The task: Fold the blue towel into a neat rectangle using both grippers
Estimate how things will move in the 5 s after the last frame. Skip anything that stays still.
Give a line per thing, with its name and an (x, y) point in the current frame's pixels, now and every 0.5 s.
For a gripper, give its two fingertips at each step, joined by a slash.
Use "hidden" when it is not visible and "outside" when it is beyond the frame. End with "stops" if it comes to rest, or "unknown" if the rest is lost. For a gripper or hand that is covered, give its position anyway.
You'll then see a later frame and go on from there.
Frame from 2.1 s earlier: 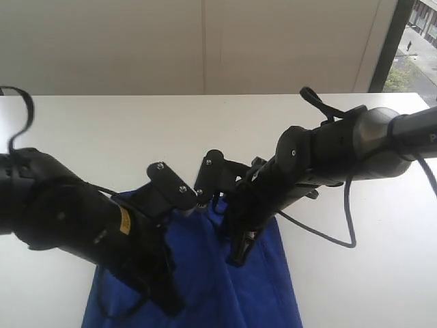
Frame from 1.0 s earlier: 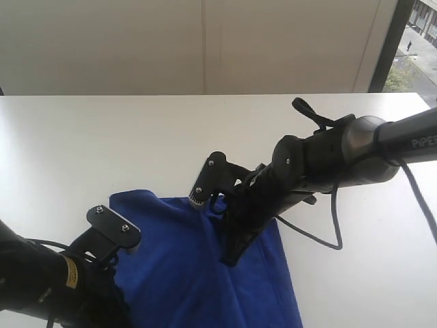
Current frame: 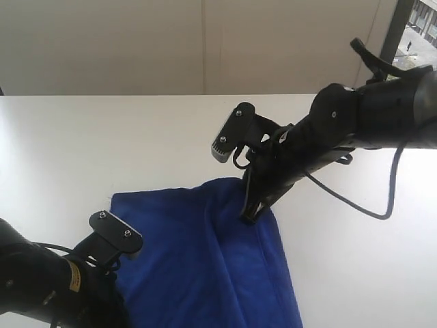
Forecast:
robot's left gripper: (122, 318)/(125, 320) (122, 318)/(125, 320) (122, 318)/(125, 320) (122, 318)/(125, 320) (122, 318)/(125, 320) (122, 318)/(125, 320) (122, 318)/(125, 320) (113, 258)/(116, 260) (90, 320)/(122, 315) (93, 327)/(124, 321) (90, 323)/(121, 320)
robot's right gripper: (241, 190)/(241, 190) (257, 185)/(258, 184) (261, 200)/(261, 199) (258, 200)/(259, 199) (256, 198)/(257, 197) (260, 193)/(268, 180) (262, 160)/(271, 145) (255, 181)/(270, 169) (222, 273)/(227, 268) (227, 271)/(230, 268) (229, 288)/(232, 286)

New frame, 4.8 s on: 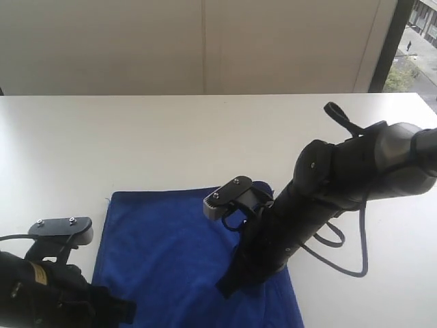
robot's left gripper: (92, 323)/(123, 320) outside outside outside outside outside outside outside outside outside outside

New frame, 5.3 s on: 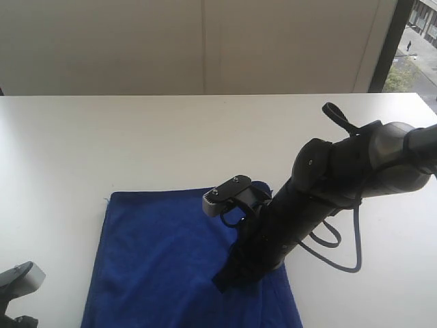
robot's left gripper: outside outside outside outside outside outside outside outside outside outside (117, 260)/(121, 259)
robot's right gripper: (228, 290)/(231, 288) (228, 290)/(231, 288) (228, 290)/(231, 288) (228, 290)/(231, 288) (228, 290)/(231, 287) (228, 290)/(231, 287) (228, 290)/(231, 288) (228, 290)/(231, 288) (228, 290)/(231, 288) (228, 290)/(231, 288) (224, 248)/(227, 246)

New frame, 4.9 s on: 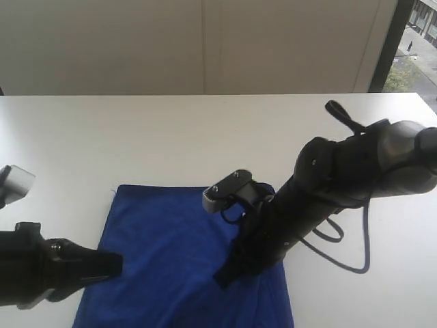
robot's left gripper: (117, 264)/(121, 263) (174, 222)/(178, 221) (178, 243)/(181, 243) (178, 243)/(182, 243) (178, 243)/(182, 243) (178, 243)/(182, 243) (178, 243)/(182, 243) (177, 243)/(181, 243) (177, 243)/(181, 243) (179, 234)/(183, 234) (138, 241)/(140, 242)
robot's right gripper: (227, 273)/(230, 270) (269, 241)/(272, 239) (272, 320)/(290, 308) outside outside outside outside outside outside (292, 301)/(315, 287) (261, 198)/(261, 197)

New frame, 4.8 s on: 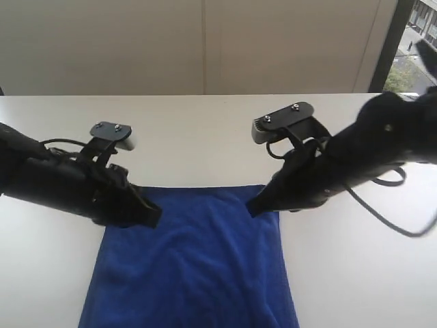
blue towel: (191, 263) (187, 250) (184, 236) (182, 231) stops
robot's left gripper: (161, 212)/(163, 213) (130, 246)/(132, 246) (140, 207)/(142, 208) (138, 178)/(140, 179) (143, 262)/(145, 263) (142, 266)/(144, 267) (131, 284)/(133, 285) (127, 287)/(129, 288) stops
robot's right gripper: (270, 203)/(271, 203) (259, 204)/(259, 204) (249, 165)/(250, 165) (259, 121)/(259, 120) (264, 213)/(264, 212) (248, 240)/(248, 240) (248, 250)/(248, 250) (265, 248)/(265, 248) (268, 234)/(268, 234) (258, 250)/(258, 250) (263, 254)/(263, 254)

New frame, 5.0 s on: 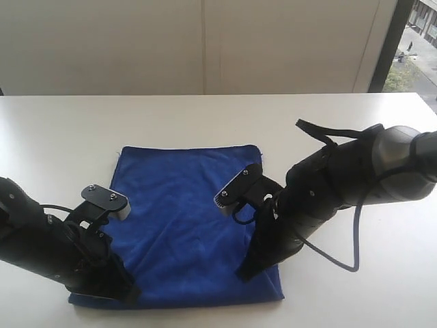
blue towel: (182, 230) (182, 226) (182, 229) (182, 230) (182, 231) (181, 232) (181, 232) (181, 232) (182, 233) (180, 237) (179, 239)
robot's left gripper: (127, 286)/(129, 287) (127, 286)/(129, 287) (127, 286)/(129, 287) (127, 286)/(129, 287) (127, 286)/(129, 287) (120, 270)/(122, 271) (93, 303)/(95, 305) (95, 279)/(97, 280) (92, 302)/(94, 303) (90, 306)/(92, 307) (88, 302)/(91, 303)
robot's right gripper: (263, 254)/(263, 254) (272, 248)/(272, 248) (264, 242)/(264, 242) (261, 289)/(261, 289) (267, 291)/(267, 290) (271, 296)/(271, 295) (271, 296)/(271, 296) (275, 295)/(275, 295) (281, 296)/(281, 296) (285, 298)/(285, 298) (286, 298)/(286, 298)

